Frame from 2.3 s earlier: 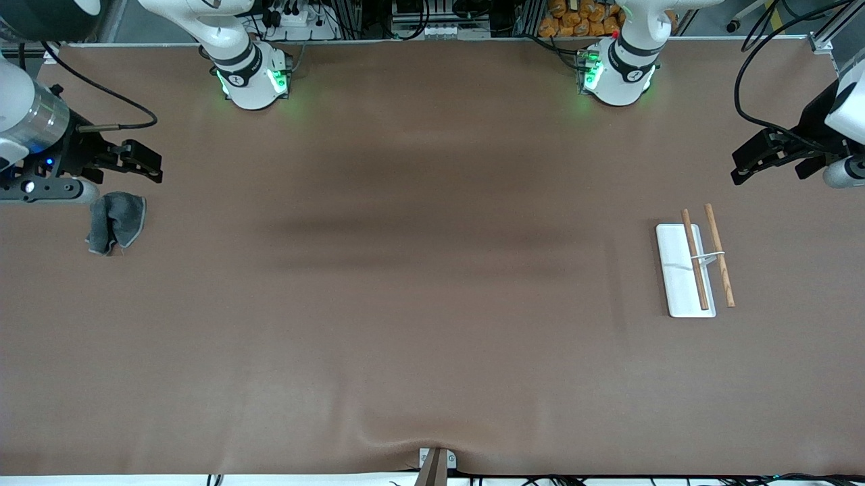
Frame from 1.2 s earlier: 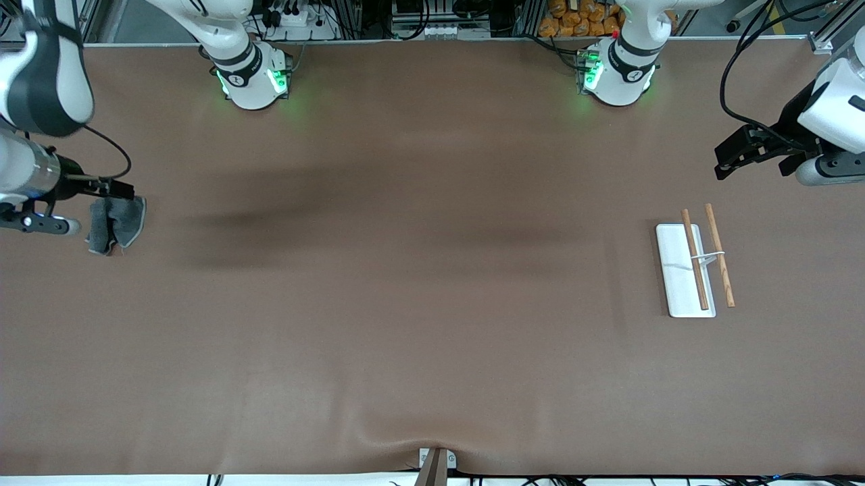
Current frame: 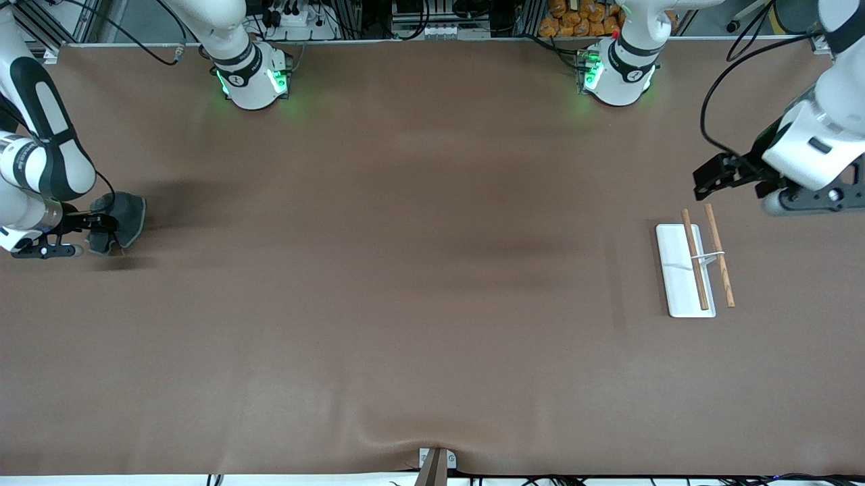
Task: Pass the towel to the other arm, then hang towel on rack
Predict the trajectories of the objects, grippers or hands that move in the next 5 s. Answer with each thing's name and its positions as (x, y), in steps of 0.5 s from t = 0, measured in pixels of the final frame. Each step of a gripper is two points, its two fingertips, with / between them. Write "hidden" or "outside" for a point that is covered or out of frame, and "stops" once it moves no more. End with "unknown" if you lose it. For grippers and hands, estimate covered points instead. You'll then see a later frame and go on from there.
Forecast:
dark grey towel: (116, 221) (116, 221) (124, 206) (188, 195) (295, 204) (379, 214) (413, 226) (446, 238) stops
robot's left gripper: (698, 196)/(754, 193) (683, 221)/(737, 219) (675, 234)/(727, 233) (650, 238)/(700, 233) (552, 247)/(593, 229) (495, 267)/(528, 242) (471, 276)/(495, 244) (460, 271)/(480, 236) (461, 273)/(478, 237) (458, 268)/(470, 242) (456, 261)/(461, 248)
robot's right gripper: (78, 227)/(111, 226) (100, 225)/(104, 225) (94, 201)/(95, 201) (164, 184)/(166, 185) (293, 201)/(294, 202) (380, 207)/(380, 208) (428, 224)/(428, 226) (452, 229)/(452, 231) stops

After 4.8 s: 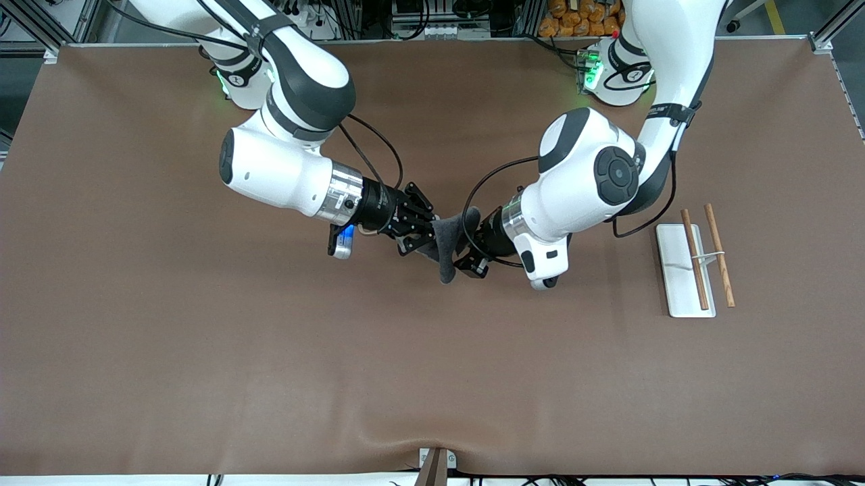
dark grey towel: (451, 242) (448, 241) (446, 240) (445, 238) (445, 240) (460, 245) (515, 256) (595, 271) (658, 265) (703, 251) (708, 251)
robot's left gripper: (458, 266)/(468, 245) (453, 258)/(457, 250) (451, 259)/(456, 246) (450, 250)/(457, 237) (452, 238)/(456, 231) (463, 239)/(464, 238) (558, 247)/(559, 247) (631, 249)/(632, 248) (691, 243)/(692, 243) (759, 234)/(760, 234) (762, 242)/(763, 242)
robot's right gripper: (451, 232)/(451, 233) (449, 232)/(449, 234) (449, 231)/(449, 233) (449, 231)/(449, 232) (447, 232)/(448, 233) (447, 232)/(447, 234) (442, 224)/(444, 240) (411, 206)/(418, 250) (318, 180)/(336, 222) (243, 171)/(274, 205) (151, 188)/(193, 209)

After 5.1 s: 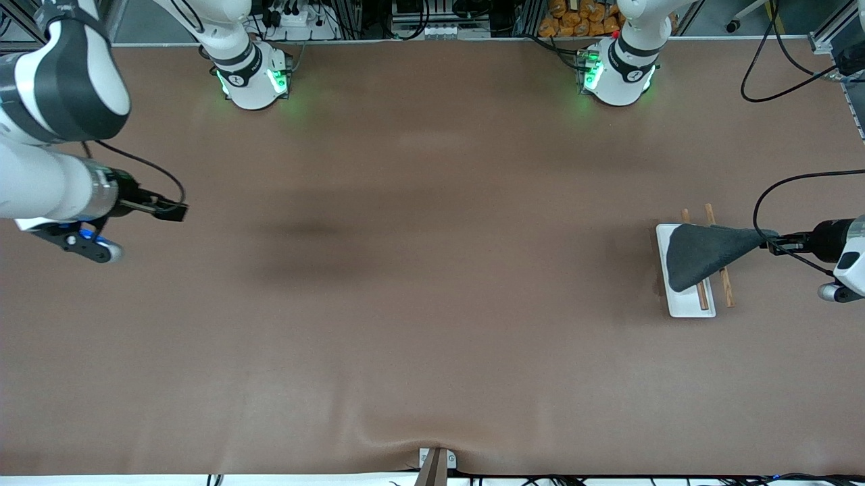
robot's left gripper: (761, 243)/(762, 243) (772, 251)/(773, 251) (778, 257)/(779, 257) (773, 258)/(788, 257) (800, 262)/(838, 264) (801, 239)/(854, 242) (762, 218)/(821, 218) (712, 203)/(771, 201) (724, 182)/(785, 177) (716, 151)/(775, 146) (722, 145)/(780, 138)
robot's right gripper: (138, 189)/(182, 208) (97, 195)/(142, 208) (102, 171)/(148, 185) (101, 171)/(148, 185) (96, 170)/(141, 184) (78, 170)/(125, 185) (61, 157)/(113, 166) (48, 153)/(100, 162) (37, 151)/(89, 161) (42, 152)/(94, 164) (57, 159)/(105, 173)

